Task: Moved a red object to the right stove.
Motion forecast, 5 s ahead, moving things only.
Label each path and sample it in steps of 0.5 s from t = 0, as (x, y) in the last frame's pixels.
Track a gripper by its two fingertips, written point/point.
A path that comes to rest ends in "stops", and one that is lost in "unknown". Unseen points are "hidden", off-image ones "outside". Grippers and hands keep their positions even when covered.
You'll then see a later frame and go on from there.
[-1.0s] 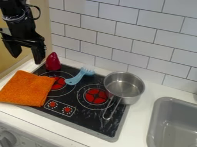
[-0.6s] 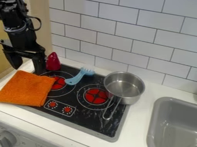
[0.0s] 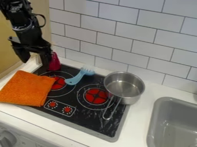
red toy strawberry: (53, 62) (53, 62) (53, 62) (54, 62) (56, 61) (53, 60) (65, 71) (77, 84) (82, 92) (83, 98) (85, 105)
black robot gripper: (25, 62)/(46, 68) (32, 61)/(52, 66) (41, 63)/(57, 67) (47, 63)/(61, 67) (50, 63)/(62, 66) (46, 61)/(60, 64) (56, 69)/(72, 75) (69, 82)/(85, 89) (72, 90)/(90, 98) (73, 97)/(94, 105) (75, 104)/(97, 113)

